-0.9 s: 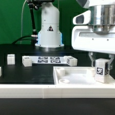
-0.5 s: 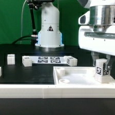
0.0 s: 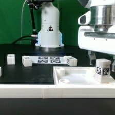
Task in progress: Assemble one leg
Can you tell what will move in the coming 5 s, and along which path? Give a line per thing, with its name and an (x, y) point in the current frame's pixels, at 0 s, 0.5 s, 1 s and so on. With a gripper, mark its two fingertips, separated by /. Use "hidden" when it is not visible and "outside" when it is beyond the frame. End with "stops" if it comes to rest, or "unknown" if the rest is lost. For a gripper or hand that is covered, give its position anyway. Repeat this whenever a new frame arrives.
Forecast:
gripper: (96, 65)/(112, 70) (95, 66)/outside (94, 67)/outside (94, 67)/(114, 67) (99, 67)/(109, 67) (98, 67)/(109, 68) (98, 67)/(105, 69) (98, 66)/(103, 69) (95, 65)/(111, 70) (93, 66)/outside (92, 66)/outside

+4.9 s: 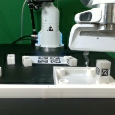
white table leg with markers: (103, 71) (103, 71) (102, 71) (103, 71) (103, 71) (103, 71) (103, 71) (103, 71) (103, 71) (103, 71) (100, 71)
gripper: (92, 66)/outside (94, 67)/(112, 68) (97, 67)/(108, 68) (98, 66)/(106, 68) (98, 66)/(103, 68) (99, 66)/(101, 68) (98, 64)/(105, 70) (94, 64)/(114, 69) (91, 66)/(114, 69) (93, 66)/(114, 68) (96, 66)/(106, 68)

